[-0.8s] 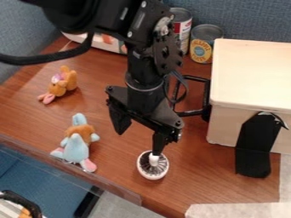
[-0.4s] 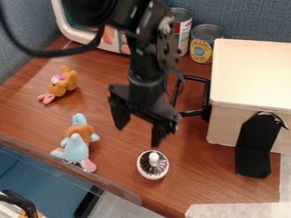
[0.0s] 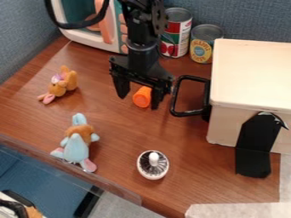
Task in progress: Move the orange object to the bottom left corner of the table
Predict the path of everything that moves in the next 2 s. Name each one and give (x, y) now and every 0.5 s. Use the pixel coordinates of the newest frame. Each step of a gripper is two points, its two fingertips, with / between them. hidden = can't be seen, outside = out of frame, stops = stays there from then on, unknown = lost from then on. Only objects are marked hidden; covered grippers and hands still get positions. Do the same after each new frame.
orange toy carrot: (144, 95) (144, 95) (142, 95) (112, 98) (82, 101)
black robot gripper: (122, 98)/(154, 109) (124, 90)/(153, 97) (130, 91)/(154, 96) (101, 95)/(124, 100) (72, 100)/(95, 105)

